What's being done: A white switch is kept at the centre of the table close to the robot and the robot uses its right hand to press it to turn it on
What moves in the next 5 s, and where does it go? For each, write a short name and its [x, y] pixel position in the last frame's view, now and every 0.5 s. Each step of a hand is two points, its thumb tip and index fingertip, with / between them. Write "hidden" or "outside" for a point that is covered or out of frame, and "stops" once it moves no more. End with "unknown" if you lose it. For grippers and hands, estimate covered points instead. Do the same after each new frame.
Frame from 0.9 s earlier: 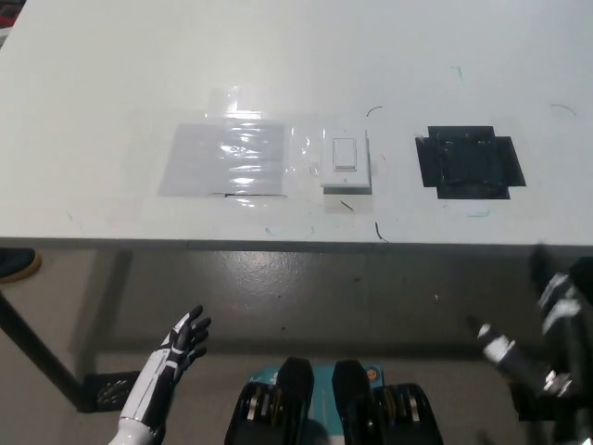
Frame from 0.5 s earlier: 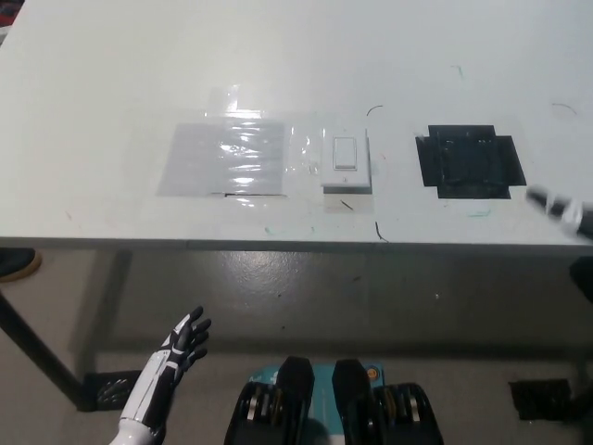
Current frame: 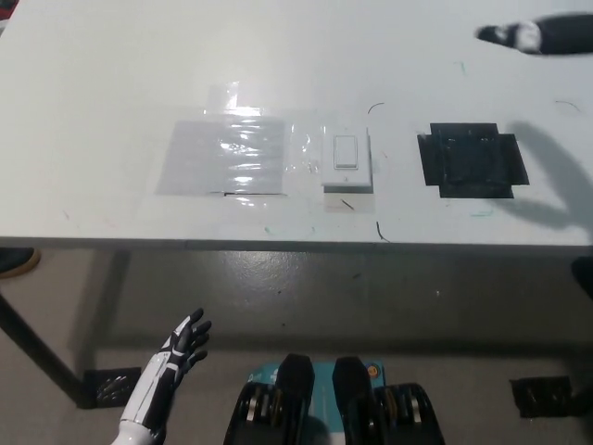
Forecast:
left robot hand: [189, 327]/[201, 311] [189, 327]/[203, 310] [186, 321]/[202, 302] [186, 320]/[202, 300] [186, 320]/[202, 300] [184, 319]/[200, 299] [183, 316]/[197, 298] [181, 323]/[196, 305] [181, 324]/[196, 307] [181, 314]/[196, 296] [183, 290]/[198, 271]
right robot hand: [478, 34]/[547, 0] [371, 70]/[359, 8] [319, 131]/[264, 46] [336, 159]/[286, 84] [341, 184]/[294, 113] [345, 196]/[299, 126] [355, 205]/[309, 139] [361, 225]/[313, 163] [357, 215]/[310, 152] outside [535, 14]/[591, 0]

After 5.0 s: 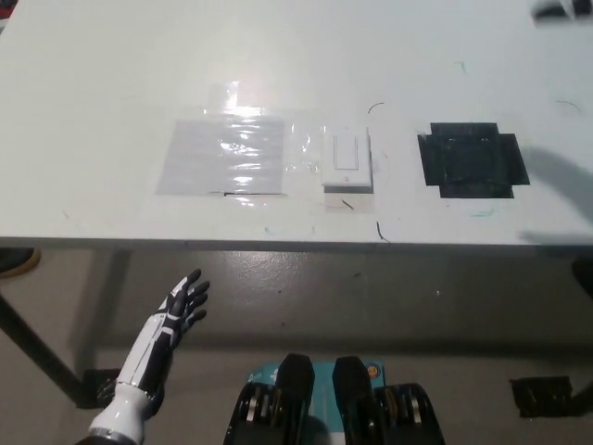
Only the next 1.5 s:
left robot hand: [183, 290]/[198, 271] [186, 279]/[201, 260] [183, 311]/[198, 293] [184, 334]/[199, 315]
right robot hand: [535, 14]/[591, 0] [515, 302]/[562, 125] [457, 357]/[506, 259] [441, 383]/[493, 310]

